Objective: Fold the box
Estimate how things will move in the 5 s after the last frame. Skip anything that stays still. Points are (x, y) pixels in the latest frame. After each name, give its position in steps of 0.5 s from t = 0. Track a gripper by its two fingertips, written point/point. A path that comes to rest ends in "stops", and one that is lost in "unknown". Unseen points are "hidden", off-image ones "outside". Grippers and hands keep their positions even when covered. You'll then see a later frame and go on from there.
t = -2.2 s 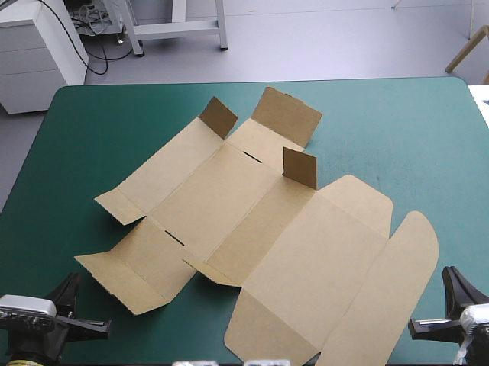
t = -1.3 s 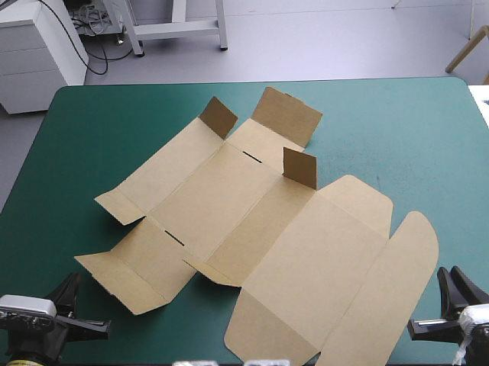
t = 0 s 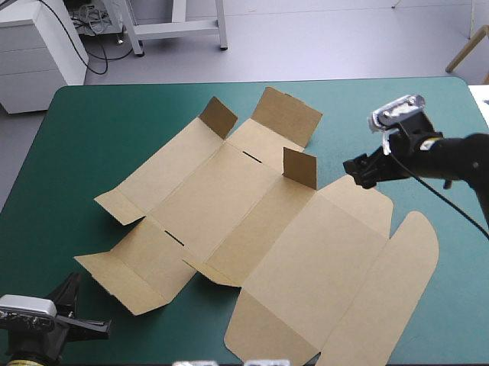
brown cardboard box: (270, 235) (270, 235) (267, 236) (249, 243) (241, 243) (238, 234) (238, 229) stops
left gripper: (73, 273)/(79, 274) (73, 273)/(79, 274) (73, 273)/(79, 274) (73, 273)/(79, 274) (73, 273)/(79, 274) (73, 273)/(79, 274) (73, 273)/(79, 274) (73, 273)/(79, 274) (65, 272)/(85, 274) (45, 272)/(95, 274) (32, 246)/(93, 247)
right gripper: (356, 180)/(390, 149) (299, 169)/(319, 150) (292, 175)/(303, 163) (276, 173)/(278, 168) (259, 177)/(259, 172) (254, 171)/(254, 166) (252, 171)/(254, 157) (251, 163)/(263, 141) (263, 136)/(290, 112) (287, 122)/(333, 98) (322, 167)/(380, 145)

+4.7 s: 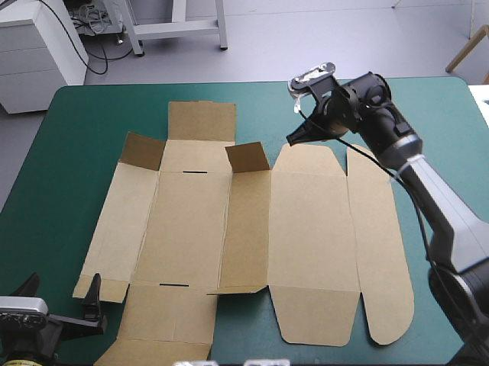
brown cardboard box: (238, 229) (238, 229) (238, 229) (238, 229) (238, 229) (239, 228) (238, 226) (245, 222) (257, 220) stops
left gripper: (35, 273)/(97, 274) (31, 229)/(91, 229) (96, 204)/(108, 211) (95, 232)/(110, 225) (101, 236)/(111, 230) (107, 231)/(112, 229) (109, 226)/(113, 224) (122, 211)/(126, 209) (130, 205)/(138, 201) (124, 177)/(134, 172) (114, 154)/(127, 148)
right gripper: (293, 131)/(348, 108) (341, 191)/(400, 169) (386, 241)/(453, 230) (396, 257)/(465, 252) (398, 261)/(468, 257) stops

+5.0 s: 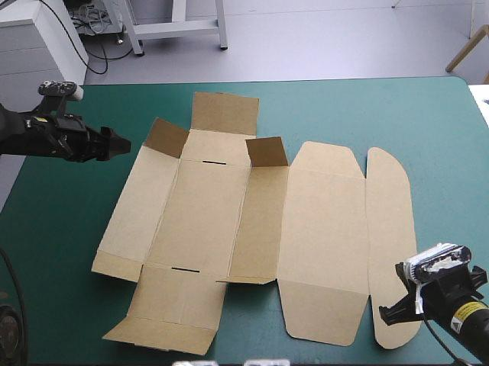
brown cardboard box: (255, 221) (255, 221) (255, 221) (256, 221) (256, 220) (257, 220) (254, 228) (251, 235) (252, 241) (255, 246) (255, 248)
left gripper: (118, 152)/(131, 145) (81, 180)/(93, 178) (118, 213)/(130, 203) (128, 210)/(137, 203) (138, 207)/(144, 202) (149, 202)/(153, 201) (178, 172)/(180, 169) (208, 142)/(208, 138) (215, 151)/(215, 146) (218, 165)/(218, 160) (219, 170)/(219, 165)
right gripper: (398, 265)/(468, 259) (398, 265)/(468, 259) (400, 265)/(469, 259) (400, 265)/(469, 259) (400, 265)/(469, 259) (400, 265)/(469, 259) (400, 266)/(469, 260) (400, 267)/(470, 261) (400, 268)/(470, 261) (400, 268)/(470, 261) (389, 271)/(457, 262)

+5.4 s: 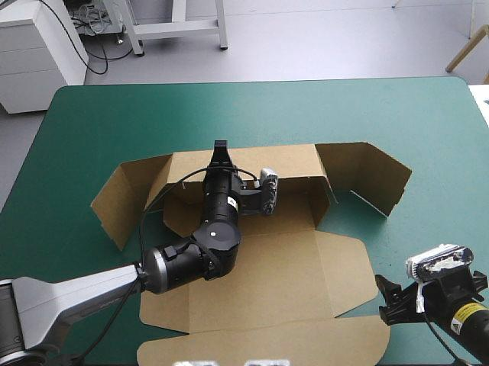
brown cardboard box: (255, 248) (255, 248) (255, 248) (253, 249) (252, 249) (250, 249) (248, 249) (248, 249) (243, 251) (234, 254) (234, 255)
left gripper: (219, 171)/(219, 165) (219, 171)/(219, 165) (219, 171)/(219, 165) (219, 171)/(219, 165) (218, 171)/(218, 165) (218, 171)/(218, 165) (218, 171)/(218, 165) (218, 171)/(218, 165) (216, 171)/(216, 165) (214, 172)/(214, 166) (227, 182)/(229, 146)
right gripper: (377, 275)/(443, 264) (367, 221)/(430, 214) (347, 144)/(390, 135) (345, 150)/(387, 141) (349, 164)/(390, 154) (352, 198)/(391, 187) (323, 210)/(366, 194) (292, 212)/(339, 194) (289, 201)/(323, 191) (301, 195)/(313, 191) (299, 195)/(310, 191)

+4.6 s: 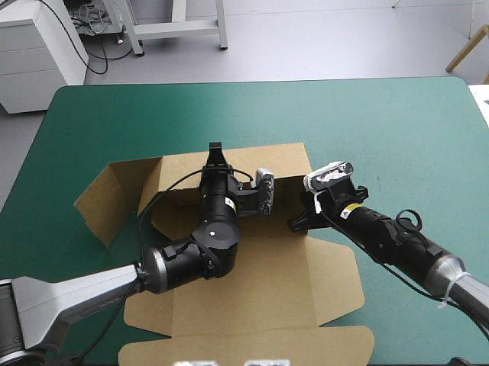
brown cardboard box: (234, 254) (235, 254) (260, 235) (271, 227) (271, 229) (270, 232) (264, 238) (264, 245) (270, 248) (277, 243) (277, 242)
left gripper: (215, 173)/(215, 166) (229, 184)/(231, 143) (240, 194)/(243, 154) (247, 192)/(249, 172) (199, 160)/(202, 155) (102, 148)/(104, 145) (70, 170)/(71, 166) (72, 179)/(72, 175) stops
right gripper: (301, 195)/(312, 191) (300, 194)/(310, 190) (319, 166)/(328, 164) (326, 153)/(334, 151) (325, 154)/(333, 152) (325, 157)/(333, 154) (323, 162)/(331, 159) (332, 173)/(341, 171) (342, 180)/(350, 179) (333, 176)/(346, 174) (324, 171)/(356, 168)

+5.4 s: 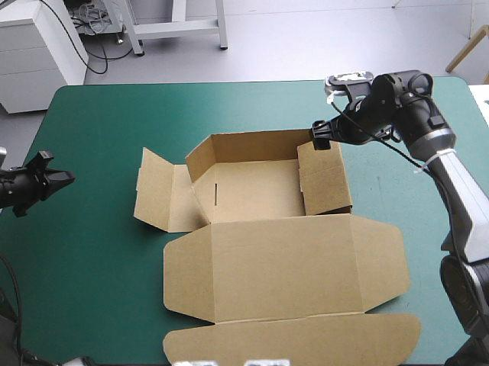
brown cardboard box: (277, 241) (277, 241) (277, 241) (277, 240) (276, 241) (280, 210) (276, 191) (265, 191) (256, 189) (264, 186) (270, 187)
left gripper: (74, 180)/(74, 176) (74, 180)/(74, 176) (74, 180)/(74, 176) (74, 180)/(74, 176) (74, 180)/(74, 176) (75, 180)/(75, 177) (87, 176)/(87, 172) (106, 168)/(106, 164) (131, 159)/(131, 155) (164, 149)/(164, 145) (178, 144)/(178, 140)
right gripper: (319, 149)/(362, 143) (338, 137)/(382, 132) (327, 168)/(370, 163) (314, 179)/(357, 173) (322, 181)/(344, 178) (347, 144)/(356, 142) (351, 121)/(361, 118) (342, 120)/(352, 117) (334, 118)/(343, 116) (328, 117)/(336, 115) (325, 118)/(333, 116)

